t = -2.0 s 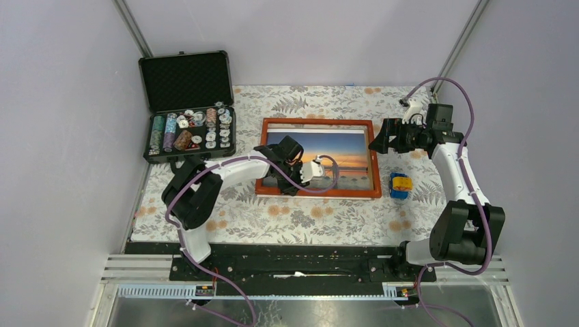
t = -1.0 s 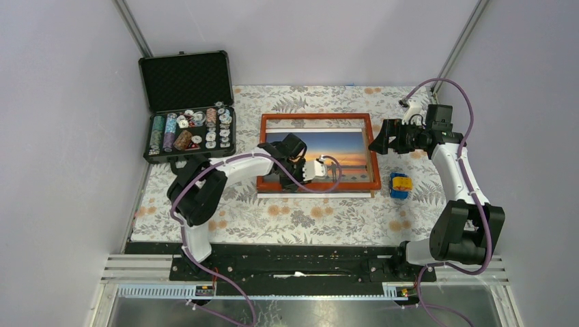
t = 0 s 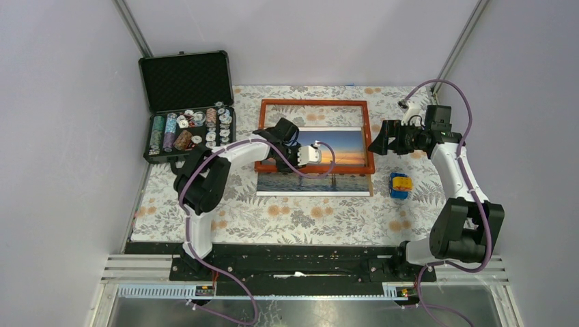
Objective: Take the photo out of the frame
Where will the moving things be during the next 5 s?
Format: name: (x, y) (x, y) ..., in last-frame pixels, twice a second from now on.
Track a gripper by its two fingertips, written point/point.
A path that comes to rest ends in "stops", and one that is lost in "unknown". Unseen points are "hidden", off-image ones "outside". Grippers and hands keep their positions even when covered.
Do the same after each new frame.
robot's left gripper: (291, 166)/(291, 171) (286, 153)/(288, 165) (276, 187)/(277, 203) (282, 190)/(283, 203) (284, 192)/(284, 194) (284, 190)/(285, 192) (285, 184)/(285, 187) (284, 186)/(284, 186) (286, 182)/(286, 182) (284, 176)/(284, 176) (283, 174)/(283, 174)
robot's right gripper: (368, 148)/(386, 146) (364, 151)/(380, 149) (331, 174)/(342, 168) (317, 179)/(325, 175) (314, 187)/(321, 183) (314, 191)/(325, 182) (315, 190)/(326, 179) (319, 185)/(331, 174) (336, 162)/(352, 148) (343, 190)/(351, 167) (348, 180)/(350, 171)

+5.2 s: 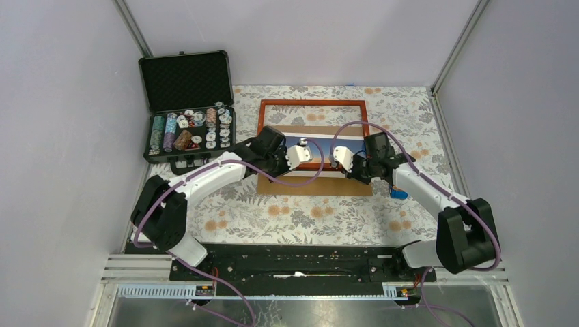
sunset bridge photo: (314, 153) (314, 159) (315, 124) (318, 115) (317, 130) (315, 140) stops
robot's left gripper: (284, 174)/(284, 174) (284, 165)/(284, 165) (286, 135)/(286, 135) (286, 124)/(286, 124) (285, 137)/(285, 137) (285, 155)/(285, 155) (286, 156)/(286, 156) (285, 151)/(285, 152) (289, 150)/(293, 162) (296, 143)/(301, 155) (300, 154)/(304, 165)
robot's right gripper: (349, 176)/(349, 176) (356, 168)/(356, 168) (359, 144)/(359, 144) (354, 122)/(354, 122) (348, 142)/(348, 136) (353, 170)/(353, 144) (357, 185)/(357, 159) (353, 178)/(357, 152) (353, 179)/(359, 153) (355, 177)/(364, 151) (356, 176)/(365, 151)

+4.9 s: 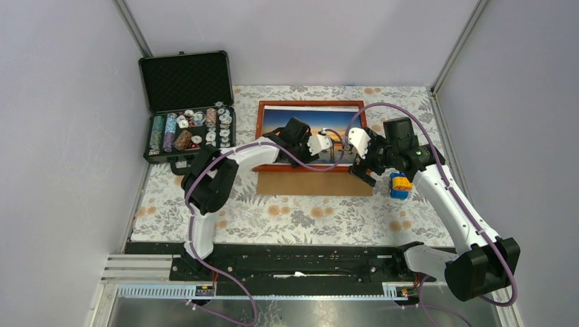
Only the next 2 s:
orange wooden picture frame: (312, 136) (310, 145) (311, 153) stops
sunset bridge photo: (312, 136) (310, 145) (311, 153) stops
robot's left gripper: (300, 152)/(304, 163) (299, 164)/(301, 175) (299, 166)/(302, 180) (273, 116)/(288, 136) (203, 114)/(223, 118)
robot's right gripper: (356, 176)/(365, 151) (356, 176)/(366, 151) (355, 175)/(364, 151) (357, 139)/(374, 121) (390, 122)/(408, 120)

